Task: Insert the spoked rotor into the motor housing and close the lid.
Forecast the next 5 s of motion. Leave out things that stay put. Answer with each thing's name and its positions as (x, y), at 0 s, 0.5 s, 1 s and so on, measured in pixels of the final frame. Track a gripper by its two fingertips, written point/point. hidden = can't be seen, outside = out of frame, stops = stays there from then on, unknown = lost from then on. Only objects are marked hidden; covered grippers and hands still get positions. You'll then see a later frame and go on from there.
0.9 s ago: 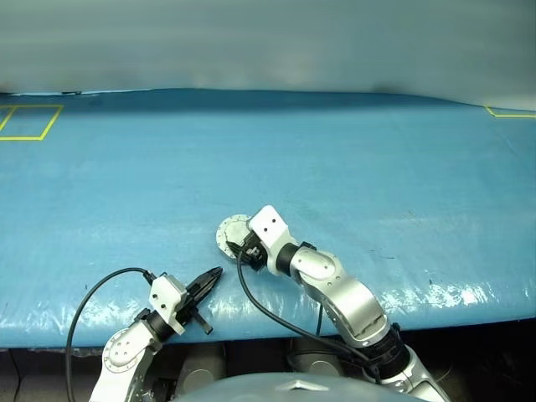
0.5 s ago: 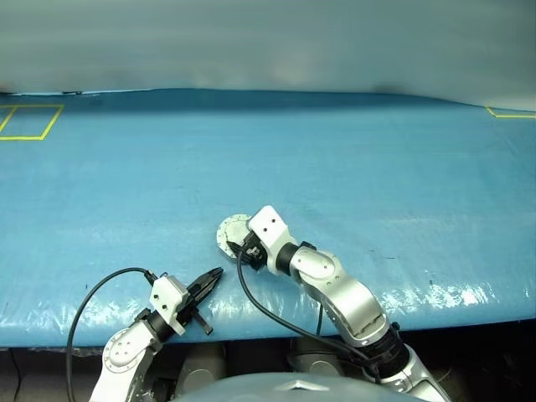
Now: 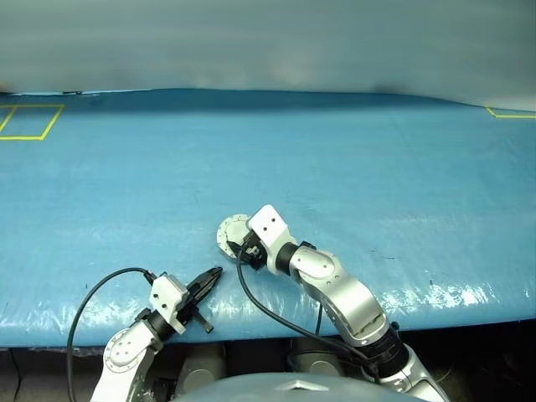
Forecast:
round grey motor lid: (238, 235) (238, 235) (240, 236) (241, 236) (243, 237) (243, 237) (244, 237) (241, 236) (239, 236) (249, 223) (259, 190)
round grey motor housing: (239, 240) (239, 240) (240, 241) (242, 241) (243, 242) (243, 242) (244, 242) (241, 241) (240, 241) (250, 228) (259, 194)
left gripper: (220, 267)/(223, 269) (196, 214)/(198, 216) (210, 218)/(211, 221) (223, 223)/(224, 226) (229, 224)/(230, 228) (228, 224)/(229, 228) (228, 224)/(229, 228) (225, 224)/(226, 227) (223, 221)/(224, 225) (212, 204)/(212, 206) (219, 201)/(220, 203)
right gripper: (227, 242)/(255, 224) (227, 242)/(255, 224) (228, 243)/(256, 224) (230, 245)/(257, 224) (232, 252)/(257, 229) (240, 247)/(256, 243) (248, 241)/(255, 256) (249, 244)/(255, 257) (249, 244)/(255, 258) (257, 230)/(262, 243) (268, 199)/(271, 210)

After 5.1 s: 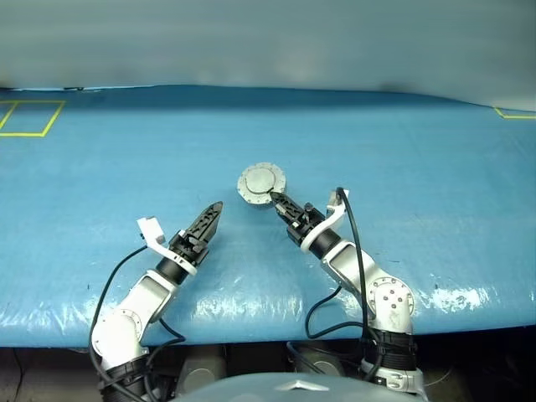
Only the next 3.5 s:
round grey motor lid: (261, 183) (242, 189) (223, 207) (218, 201) (204, 165) (218, 153) (211, 159) (211, 162)
round grey motor housing: (261, 186) (243, 191) (224, 209) (218, 203) (205, 167) (219, 157) (211, 164) (212, 167)
left gripper: (221, 201)/(223, 203) (221, 198)/(225, 220) (224, 198)/(229, 226) (221, 191)/(222, 211) (209, 157)/(209, 173) (224, 145)/(224, 162) (217, 159)/(211, 176) (180, 200)/(196, 208)
right gripper: (270, 192)/(273, 203) (252, 197)/(257, 210) (235, 215)/(241, 228) (236, 221)/(245, 228) (243, 235)/(272, 220) (256, 223)/(289, 205) (256, 228)/(289, 211) (259, 229)/(291, 213)

